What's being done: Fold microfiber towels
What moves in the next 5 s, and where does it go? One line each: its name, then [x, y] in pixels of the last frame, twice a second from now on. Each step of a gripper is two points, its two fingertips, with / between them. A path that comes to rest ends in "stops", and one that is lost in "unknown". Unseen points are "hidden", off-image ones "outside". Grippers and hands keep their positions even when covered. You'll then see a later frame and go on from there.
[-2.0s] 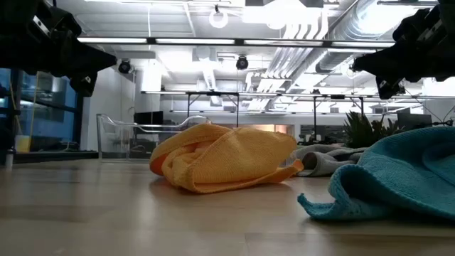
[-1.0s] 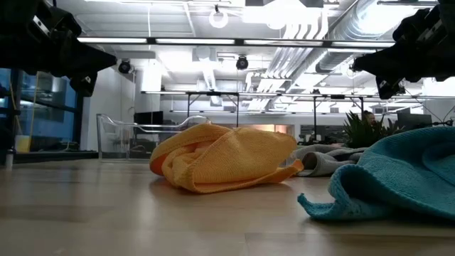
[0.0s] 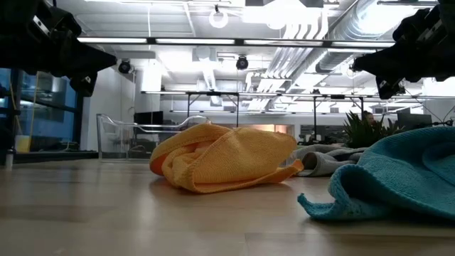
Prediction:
robot's left gripper: [115, 47]/[115, 47] outside outside outside outside outside outside outside outside outside outside
robot's right gripper: [354, 65]/[354, 65] [354, 65]/[354, 65] [354, 65]/[354, 65] [356, 15]/[356, 15] [303, 42]/[303, 58] [264, 108]/[268, 131] [257, 126]/[260, 150] [251, 108]/[252, 136] [256, 103]/[254, 132] [266, 98]/[261, 125] [285, 101]/[277, 129]

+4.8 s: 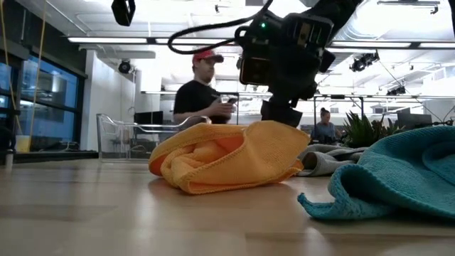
orange microfiber towel: [227, 156] [232, 155] [240, 159] [240, 159] [240, 159] [240, 159] [239, 159] [234, 148] [227, 128] [231, 128] [251, 134]
robot's left gripper: outside outside outside outside outside outside outside outside outside [169, 50]/[169, 38] [196, 100]/[199, 91]
robot's right gripper: [278, 104]/[271, 130] [294, 91]/[285, 122] [330, 104]/[316, 135] [366, 156]/[334, 165] [355, 163]/[335, 165] [365, 175]/[346, 177] [346, 169]/[344, 169] [305, 112]/[305, 112] outside [254, 1]/[254, 1] [295, 46]/[295, 46]

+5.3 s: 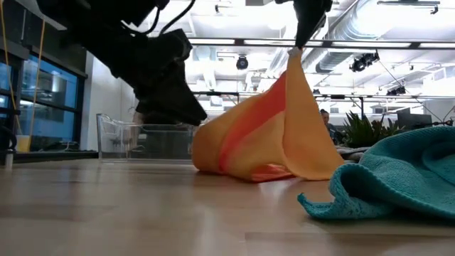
orange microfiber towel: [267, 135] [269, 135] [268, 135] [267, 136] [267, 136] [268, 136] [275, 136] [283, 138] [284, 141] [284, 141] [271, 127]
robot's left gripper: [200, 110]/[206, 104] [245, 87]/[247, 85] [233, 103]/[233, 103] [212, 85]/[212, 85] [230, 61]/[230, 61] [231, 124]/[231, 124] [193, 115]/[193, 115] [201, 100]/[201, 100] [168, 140]/[174, 139] [181, 151]/[193, 153] [190, 141]/[190, 141]
robot's right gripper: [298, 51]/[298, 51] [295, 53]/[295, 53] [295, 53]/[295, 53] [301, 54]/[301, 54] [301, 54]/[301, 54] [301, 54]/[301, 54] [327, 50]/[327, 50] [346, 57]/[346, 57] [340, 57]/[340, 57] stops

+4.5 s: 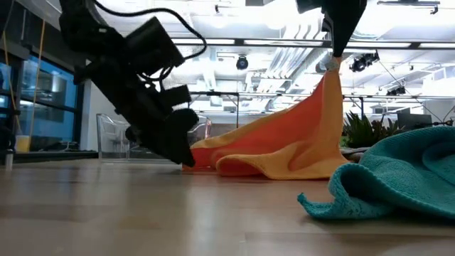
orange microfiber towel: [284, 141] [271, 127] [244, 112] [175, 92] [152, 91] [142, 106] [138, 113] [144, 111] [145, 128] [143, 151] [144, 159]
robot's left gripper: [181, 151]/[193, 153] [190, 141]/[190, 141] [139, 38]/[139, 38] [72, 21]/[72, 21] [50, 18]/[50, 18] [28, 35]/[28, 35] outside outside outside [2, 124]/[2, 124] [27, 124]/[27, 124]
robot's right gripper: [338, 57]/[338, 57] [338, 56]/[338, 56] [298, 20]/[298, 20] outside [249, 11]/[249, 11] [278, 49]/[278, 49] [295, 59]/[295, 59] [327, 44]/[327, 44] [285, 88]/[285, 88] [279, 128]/[279, 128] [280, 140]/[280, 140]

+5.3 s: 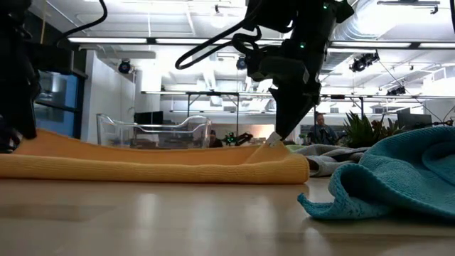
orange microfiber towel: [146, 164] [147, 168] [147, 169] [146, 171] [146, 171] [146, 171] [146, 171] [148, 171] [165, 168] [172, 162] [161, 155]
robot's left gripper: [30, 124]/[30, 124] [43, 112]/[41, 112] [41, 122]/[39, 121] [43, 118]/[40, 118] [96, 21]/[90, 3] outside outside outside outside outside outside
robot's right gripper: [280, 140]/[280, 140] [277, 140]/[277, 140] [276, 140]/[276, 140] [287, 122]/[296, 123] [291, 117]/[316, 135] [275, 158]/[307, 173] [261, 169]/[296, 187] [276, 186]/[289, 191] [305, 168]/[305, 168] [298, 111]/[298, 111] [213, 89]/[213, 89]

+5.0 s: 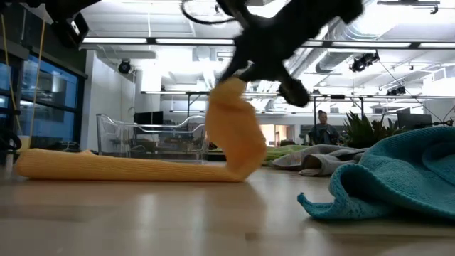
orange microfiber towel: [161, 155] [136, 154] [136, 154] [122, 168] stops
robot's left gripper: outside [40, 48]/[30, 29] [38, 42]/[27, 23] [38, 42]/[27, 24] [36, 25]/[20, 3] [13, 26]/outside outside/[5, 83] [38, 143]/[77, 115] [27, 154]/[66, 132] [58, 150]/[92, 130] [69, 140]/[88, 127]
robot's right gripper: [213, 89]/[213, 89] [150, 91]/[150, 91] [145, 91]/[146, 92] [112, 42]/[131, 82] [211, 63]/[232, 84] [268, 68]/[285, 78] [264, 68]/[277, 77] [264, 67]/[277, 77] [261, 66]/[275, 76] [257, 64]/[271, 74] [256, 64]/[271, 74]

